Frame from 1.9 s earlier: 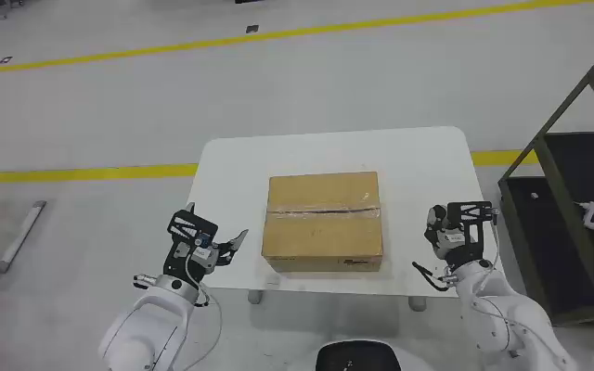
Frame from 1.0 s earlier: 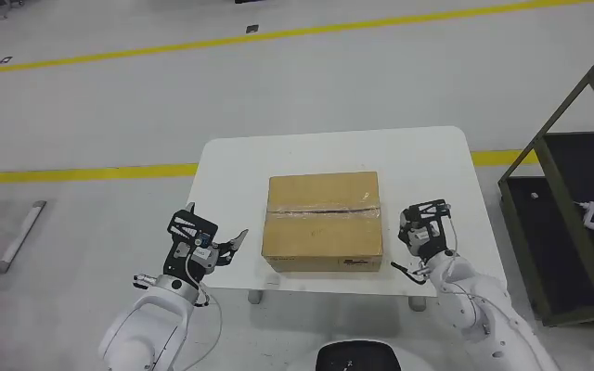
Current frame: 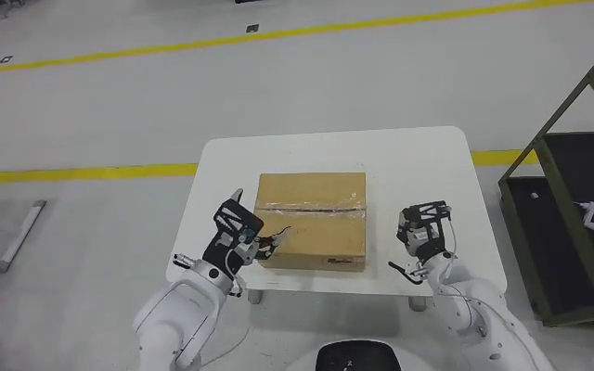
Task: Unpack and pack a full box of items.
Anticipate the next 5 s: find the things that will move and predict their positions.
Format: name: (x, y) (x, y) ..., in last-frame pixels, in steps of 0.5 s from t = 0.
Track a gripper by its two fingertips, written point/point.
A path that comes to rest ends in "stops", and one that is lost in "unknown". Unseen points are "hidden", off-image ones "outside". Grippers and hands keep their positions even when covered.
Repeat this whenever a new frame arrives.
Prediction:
clear packing tape strip: (310, 210) (310, 210) (310, 210) (310, 210) (310, 210) (310, 210) (310, 210) (310, 210) (310, 210) (308, 208) (295, 206)
robot's left gripper: (235, 189)/(292, 230) (294, 184)/(342, 236) (306, 187)/(352, 238) (329, 183)/(362, 230) (325, 186)/(350, 226) (333, 195)/(346, 215) (334, 197)/(351, 224) (335, 199)/(351, 226) (334, 197)/(347, 218) (338, 204)/(340, 207) (335, 191)/(336, 191)
robot's right gripper: (400, 213)/(400, 213) (427, 217)/(427, 217) (438, 220)/(438, 220) (449, 221)/(449, 221) (449, 222)/(450, 222) (447, 223)/(447, 223) (446, 225)/(447, 225) (448, 225)/(449, 225) (450, 223)/(451, 223) (448, 223)/(448, 223) (444, 219)/(445, 219)

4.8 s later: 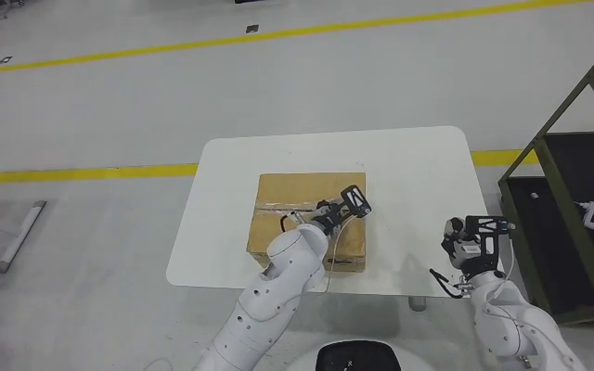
clear packing tape strip: (307, 208) (276, 204) (244, 201) (228, 197) (222, 194) (216, 195) (212, 206) (212, 205) (211, 203) (213, 207) (218, 216)
robot's left gripper: (339, 203)/(339, 203) (311, 177)/(311, 177) (231, 169)/(232, 169) (189, 169)/(190, 169) (179, 173)/(180, 174) (168, 180)/(168, 180) (130, 186)/(186, 190) (127, 192)/(188, 186) (130, 190)/(191, 184) (116, 187)/(180, 178) (102, 178)/(169, 169)
robot's right gripper: (447, 221)/(448, 221) (439, 216)/(439, 216) (425, 213)/(425, 213) (421, 214)/(421, 214) (422, 214)/(422, 214) (423, 216)/(423, 216) (423, 216)/(424, 216) (403, 204)/(404, 204) (344, 225)/(345, 225) (347, 227)/(348, 226) (349, 223)/(350, 223)

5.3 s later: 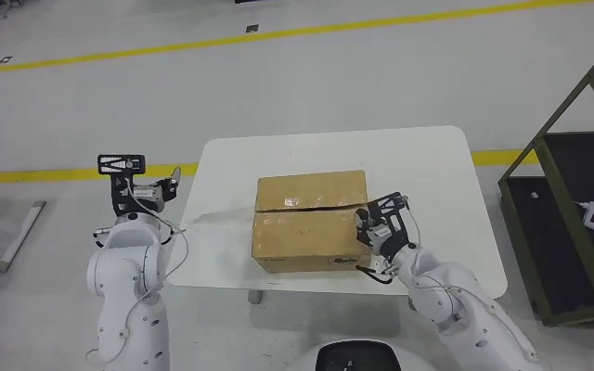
clear packing tape strip: (220, 217) (225, 221) (230, 225) (233, 227) (233, 227) (233, 227) (233, 227) (235, 232) stops
robot's left gripper: (115, 171)/(184, 170) (252, 177)/(305, 206) (305, 178)/(345, 220) (301, 184)/(340, 224) (286, 179)/(320, 217) (290, 172)/(320, 205) (309, 190)/(310, 191) (301, 174)/(317, 192) (289, 134)/(323, 172) (284, 134)/(317, 169) (282, 138)/(315, 172)
robot's right gripper: (354, 214)/(355, 214) (401, 204)/(401, 204) (420, 217)/(421, 217) (416, 219)/(417, 219) (417, 217)/(417, 217) (417, 219)/(417, 219) (414, 221)/(415, 221) (416, 220)/(417, 220) stops

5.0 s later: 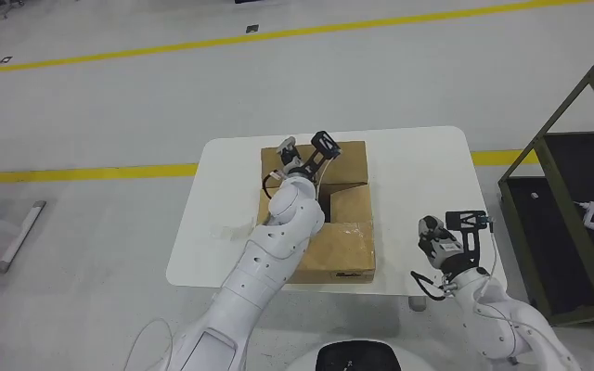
robot's left gripper: (282, 138)/(315, 172) (265, 143)/(308, 174) (252, 169)/(302, 195) (252, 171)/(303, 197) (252, 171)/(303, 197) (252, 171)/(303, 197) (252, 171)/(303, 197) (253, 172)/(302, 203) (270, 177)/(306, 223) (279, 186)/(310, 238) (279, 202)/(312, 256)
robot's right gripper: (420, 220)/(420, 220) (409, 217)/(409, 217) (393, 226)/(393, 226) (386, 218)/(394, 218) (364, 227)/(375, 225) (364, 238)/(370, 235) (365, 250)/(366, 250) (373, 234)/(373, 233) (375, 239)/(376, 238) (395, 232)/(408, 216) (358, 233)/(361, 232)

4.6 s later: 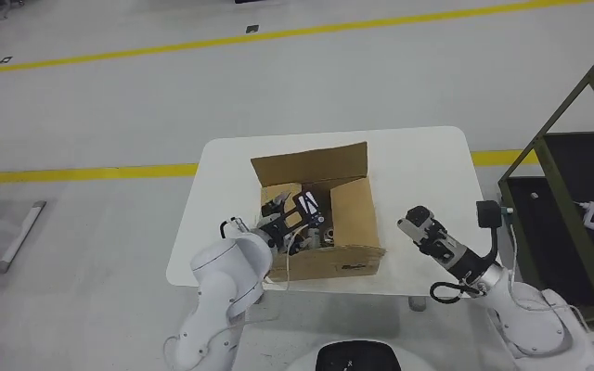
robot's left gripper: (279, 189)/(310, 241) (273, 200)/(307, 253) (260, 191)/(300, 237) (261, 194)/(302, 235) (264, 190)/(306, 230) (266, 189)/(307, 231) (266, 189)/(307, 231) (266, 189)/(307, 231) (266, 189)/(307, 231) (266, 189)/(307, 231) (274, 203)/(314, 239)
robot's right gripper: (399, 225)/(410, 213) (350, 247)/(350, 247) (347, 268)/(347, 268) (349, 255)/(349, 255) (387, 178)/(387, 178) (382, 173)/(382, 173) (344, 150)/(344, 150) (332, 155)/(333, 155) (334, 161)/(334, 161) (357, 127)/(358, 127) (400, 150)/(400, 150)

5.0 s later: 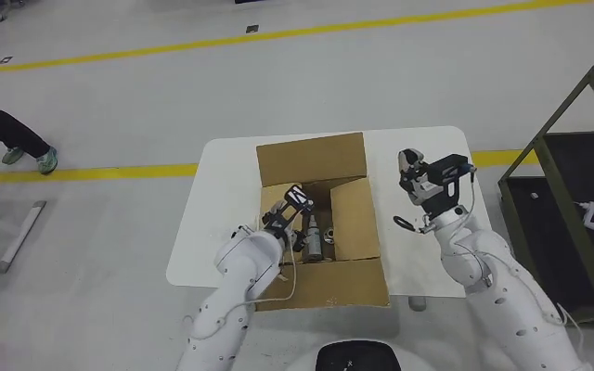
brown cardboard box: (319, 224) (323, 222) (326, 219) (329, 217) (332, 216) (334, 215) (334, 215) (334, 215) (325, 216) (310, 220) (301, 221)
robot's left gripper: (273, 204)/(313, 240) (270, 208)/(305, 241) (285, 214)/(286, 214) (281, 196)/(287, 198) (216, 182)/(264, 208) (210, 190)/(254, 218) (212, 192)/(254, 221) (202, 184)/(249, 212) (200, 171)/(252, 199) (248, 166)/(297, 201) (267, 176)/(315, 207)
robot's right gripper: (399, 151)/(400, 151) (386, 159)/(386, 159) (386, 160)/(386, 160) (381, 158)/(381, 158) (373, 168)/(373, 168) (377, 167)/(377, 166) (418, 151)/(419, 151) (407, 180)/(408, 180) (384, 184)/(384, 184) (364, 198)/(364, 198) (376, 191)/(376, 191)

